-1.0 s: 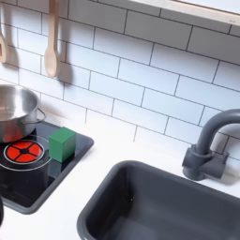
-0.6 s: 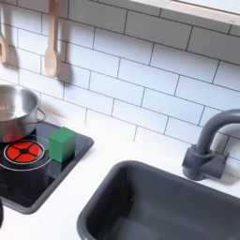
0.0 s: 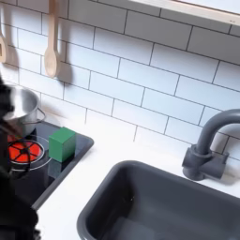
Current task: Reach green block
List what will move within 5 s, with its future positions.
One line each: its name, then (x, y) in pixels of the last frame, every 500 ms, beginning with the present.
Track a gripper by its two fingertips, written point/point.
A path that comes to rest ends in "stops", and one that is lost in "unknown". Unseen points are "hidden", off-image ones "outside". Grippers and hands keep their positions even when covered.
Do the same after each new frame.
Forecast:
gripper: outside outside/(36, 202) (10, 157)/(50, 169) (25, 134)/(61, 144) (35, 123)/(67, 132) (43, 118)/(74, 127) (47, 121)/(76, 129) (46, 125)/(74, 133) (44, 131)/(72, 139) (45, 135)/(72, 143) (45, 144)/(71, 153)

